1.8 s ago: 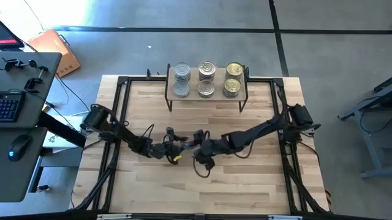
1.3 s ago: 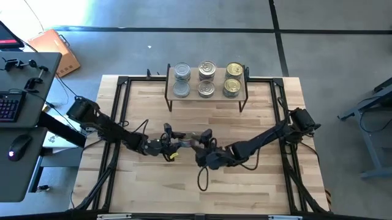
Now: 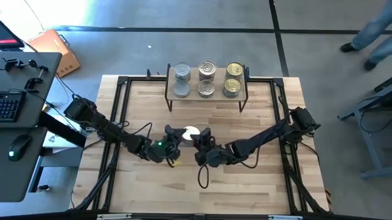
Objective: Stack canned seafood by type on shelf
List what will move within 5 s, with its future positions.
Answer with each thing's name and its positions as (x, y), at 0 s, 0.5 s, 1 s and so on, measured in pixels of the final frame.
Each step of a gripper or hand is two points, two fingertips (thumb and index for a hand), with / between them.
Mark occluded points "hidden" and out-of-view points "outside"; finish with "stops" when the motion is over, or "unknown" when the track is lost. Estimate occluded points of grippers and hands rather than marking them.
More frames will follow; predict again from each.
silver can with pink label: (190, 136) (203, 110) (206, 85) stops
robot's left gripper: (187, 130)/(186, 136) (172, 119)/(175, 125) (168, 121)/(172, 126) (168, 122)/(171, 127) (168, 122)/(171, 127) (169, 125)/(172, 130) (165, 128)/(168, 133) (158, 121)/(163, 125) (164, 114)/(168, 118) (166, 108)/(170, 113) (170, 106)/(173, 112)
robot's right gripper: (192, 142)/(191, 137) (204, 110)/(206, 105) (206, 90)/(206, 84) (206, 94)/(206, 84) (207, 96)/(208, 84) (199, 126)/(199, 113) (195, 135)/(198, 128) (206, 131)/(208, 128) (232, 131)/(237, 126) (238, 128)/(244, 122) (239, 126)/(245, 120)

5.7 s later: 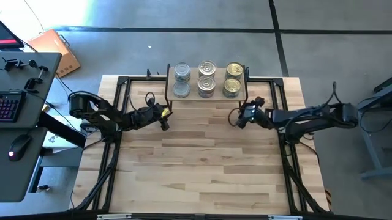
silver can with pink label: (206, 85) (205, 90) (205, 99) (206, 107) stops
wooden shelf with black frame: (206, 86) (205, 90) (205, 99) (206, 106) stops
robot's left gripper: (170, 106)/(173, 112) (171, 110)/(174, 116) (172, 122)/(174, 128) (171, 132)/(172, 139) (171, 135)/(172, 143) (167, 136)/(168, 146) (160, 135)/(161, 145) (162, 128)/(162, 138) (168, 65)/(171, 73) (173, 65)/(173, 65) (178, 72)/(178, 72)
robot's right gripper: (238, 111)/(243, 104) (233, 118)/(238, 110) (235, 131)/(239, 123) (238, 139)/(242, 131) (239, 140)/(243, 132) (248, 139)/(253, 130) (249, 140)/(254, 130) (247, 147)/(251, 136) (243, 145)/(247, 134) (240, 146)/(244, 135) (220, 160)/(224, 148)

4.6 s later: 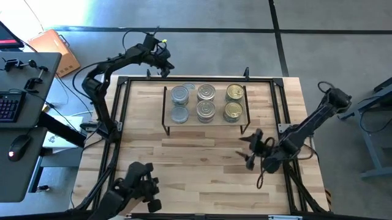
human hand: (142, 199)/(138, 185) (146, 198)/(142, 184) (150, 201)/(146, 186) (154, 203)/(150, 188) (156, 205)/(152, 190) (156, 206)/(151, 191) (153, 203)/(149, 188) (149, 200)/(146, 185) (150, 202)/(146, 187) (153, 205)/(149, 190) (158, 207)/(152, 191)
robot's left gripper: (173, 67)/(174, 67) (179, 74)/(179, 74) (181, 82)/(181, 82) (185, 85)/(185, 85) (185, 89)/(185, 89) (183, 92)/(183, 92) (182, 90)/(182, 90) (181, 86)/(181, 86) (181, 83)/(181, 83) (182, 87)/(182, 87) (185, 92)/(185, 92)
robot's right gripper: (235, 150)/(239, 138) (217, 161)/(221, 150) (203, 158)/(209, 147) stops

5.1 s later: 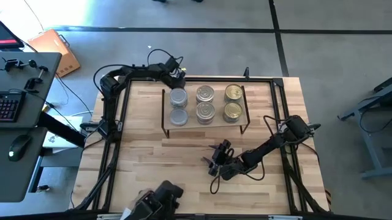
human hand: (159, 207)/(153, 191) (162, 208)/(156, 191) (163, 207)/(157, 190) (165, 206)/(160, 189) (167, 207)/(162, 191) (168, 210)/(163, 195) (163, 205)/(157, 189) (159, 199)/(151, 184) (155, 204)/(148, 193) (150, 217)/(143, 209) outside
robot's left gripper: (185, 93)/(185, 93) (187, 95)/(187, 95) (188, 93)/(188, 93) (191, 90)/(191, 90) (191, 93)/(191, 93) (190, 99)/(190, 99) (190, 100)/(190, 100) (189, 85)/(189, 85) (188, 59)/(188, 59) (184, 77)/(184, 77) (167, 136)/(167, 136)
robot's right gripper: (203, 156)/(209, 146) (204, 156)/(209, 146) (204, 156)/(209, 146) (204, 156)/(209, 146) (204, 156)/(209, 146) (204, 156)/(209, 146) (204, 156)/(209, 146) (204, 156)/(209, 146) (208, 156)/(213, 145) (233, 165)/(234, 152) (243, 162)/(244, 149)

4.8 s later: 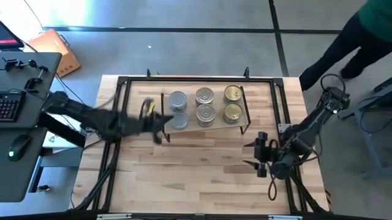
silver can with pink label: (206, 114) (206, 114) (206, 114) (206, 114) (206, 113) (206, 112) (205, 110) (205, 104) (204, 97) (206, 90) (207, 87)
wooden shelf with black frame: (205, 112) (205, 112) (205, 112) (205, 112) (205, 112) (205, 111) (205, 109) (205, 103) (204, 96) (206, 91) (207, 87)
robot's left gripper: (175, 113)/(175, 113) (160, 159)/(160, 159) (160, 148)/(161, 153) (160, 136)/(165, 144) (162, 128)/(167, 134) (163, 125)/(167, 129) (164, 124)/(167, 127) (164, 118)/(166, 120) (163, 109)/(165, 111) (164, 102)/(166, 105) (166, 100)/(168, 102)
robot's right gripper: (243, 160)/(244, 146) (244, 165)/(246, 152) (249, 158)/(252, 148) (247, 139)/(251, 132) (259, 128)/(264, 122) (250, 125)/(255, 119) (245, 124)/(249, 119) (244, 117)/(246, 114) (243, 111)/(245, 109) (244, 106)/(247, 103) (244, 102)/(247, 99)

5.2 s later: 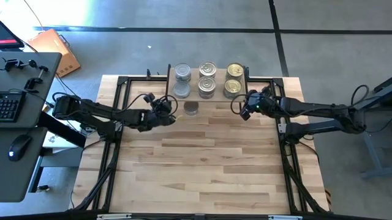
blue-grey can: (191, 108) (191, 108) (191, 108) (191, 108) (191, 108) (191, 108) (192, 108) (198, 136) (196, 144) (197, 144) (200, 144)
robot's left gripper: (166, 99)/(168, 101) (165, 98)/(168, 101) (163, 100)/(167, 105) (158, 111)/(161, 116) (173, 137)/(175, 144) (190, 121)/(192, 127) (194, 111)/(196, 117) (198, 141)/(198, 148) (192, 149)/(191, 155) (195, 147)/(193, 153) (196, 149)/(196, 150)
robot's right gripper: (244, 100)/(247, 98) (245, 98)/(247, 96) (243, 98)/(249, 93) (246, 101)/(252, 95) (243, 123)/(247, 116) (231, 145)/(233, 137) (226, 144)/(229, 136) (224, 143)/(227, 136) stops

